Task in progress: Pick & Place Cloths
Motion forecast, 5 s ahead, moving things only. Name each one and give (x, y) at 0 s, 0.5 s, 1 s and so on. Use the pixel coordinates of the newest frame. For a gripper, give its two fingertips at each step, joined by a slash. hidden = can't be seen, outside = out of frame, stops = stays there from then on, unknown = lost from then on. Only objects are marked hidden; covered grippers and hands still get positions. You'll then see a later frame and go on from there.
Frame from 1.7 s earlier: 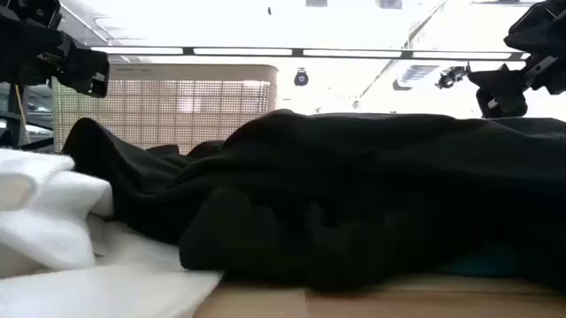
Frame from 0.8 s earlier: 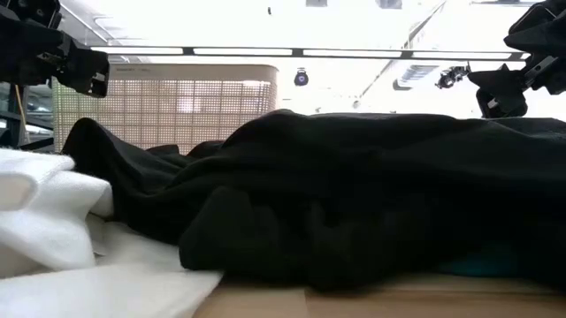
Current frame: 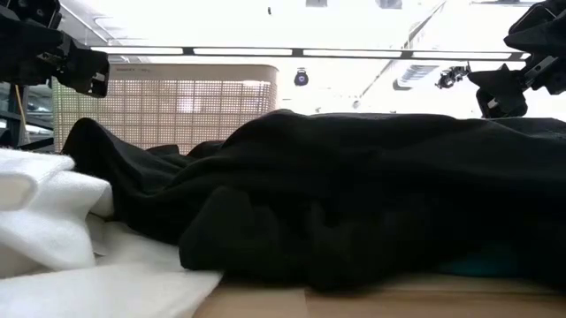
robot's left gripper: (107, 49)/(65, 29) (108, 44)/(67, 21) (117, 65)/(85, 43) (124, 101)/(103, 79) (33, 130)/(24, 108) (17, 134)/outside (13, 171)/outside (23, 204)/outside outside outside outside

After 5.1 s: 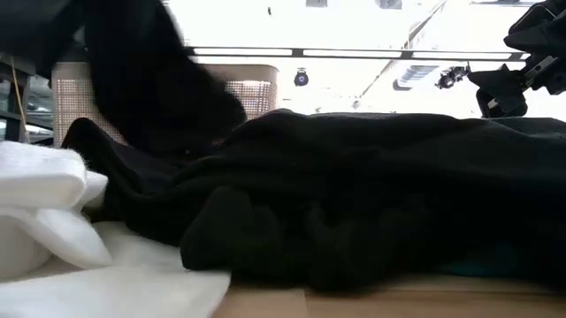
small black garment with logo: (137, 71) (255, 40) (331, 21) (345, 22) (354, 27) (350, 29) (346, 30) (366, 29) (402, 25) (433, 57) hidden
robot's right gripper: (503, 46)/(469, 78) (478, 57)/(455, 84) (472, 61)/(450, 80) outside/(448, 17) outside outside outside outside outside (410, 53)/(411, 54) (423, 118)/(424, 118)

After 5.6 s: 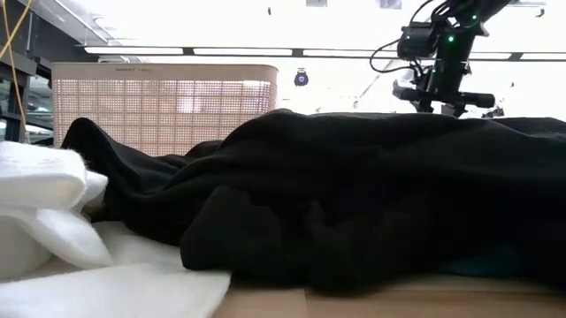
dark green garment: hidden hidden hidden hidden hidden hidden hidden hidden (382, 16) (363, 3) (339, 0)
robot's right gripper: (421, 136)/(433, 138) (412, 108)/(430, 117) (432, 55)/(448, 71) (491, 68)/(512, 80) (529, 101)/outside (532, 176)/outside (546, 222)/outside (507, 173)/(514, 174) (414, 24)/(417, 28) outside outside

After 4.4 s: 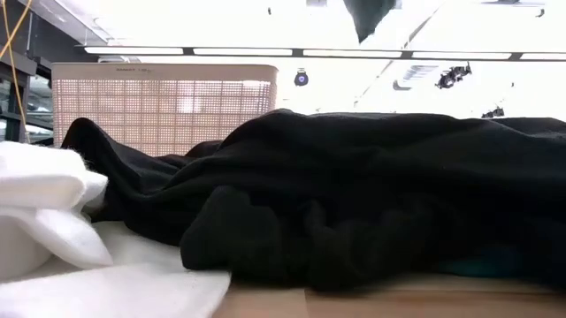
dark green garment: (368, 4) (344, 0) (319, 2) (298, 4) (282, 4) (267, 4) (260, 4) (263, 4) (253, 6) (188, 25) (158, 57)

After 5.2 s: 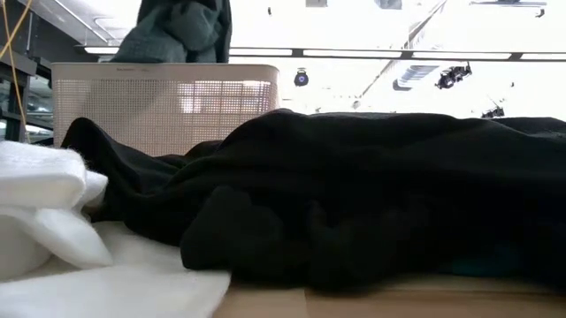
dark green garment: (164, 71) (172, 106) (166, 121) (159, 137) (159, 142) stops
large black garment: (341, 194) (341, 194) (341, 194) (341, 194) (341, 194) (341, 194) (341, 194) (341, 194) (341, 194) (353, 191) (375, 187)
robot's left gripper: (205, 5)/(208, 5) (215, 56)/(218, 55) (207, 87)/(210, 86) (201, 88)/(218, 81) (192, 51)/(209, 33) (193, 9)/outside (190, 5)/outside (182, 12)/outside stops
robot's right gripper: outside outside outside outside outside/(342, 10) outside/(406, 32) (383, 90)/(438, 107) (395, 157)/(454, 159) (410, 184)/(450, 186) (439, 158)/(440, 158) (432, 55)/(432, 56)

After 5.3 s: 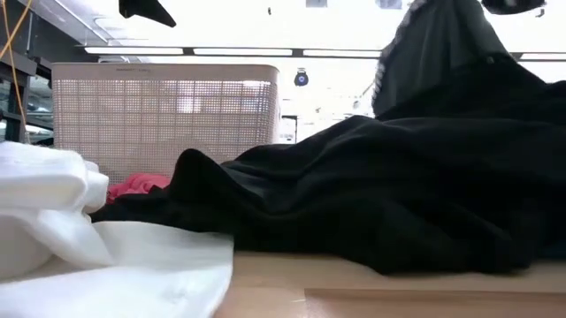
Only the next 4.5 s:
dark grey underwear: (438, 62) (375, 20) (354, 4) (369, 11) (406, 45) (400, 71) (412, 100) (437, 131) hidden hidden
large black garment: (387, 184) (384, 191) stops
robot's left gripper: (179, 15)/outside (179, 14)/outside outside outside outside outside outside outside outside outside
robot's right gripper: (436, 4)/(436, 5) outside outside outside outside (386, 8)/(386, 9) (407, 63)/(407, 63) (444, 106)/(444, 106) (436, 129)/(437, 129) (425, 118)/(441, 118)

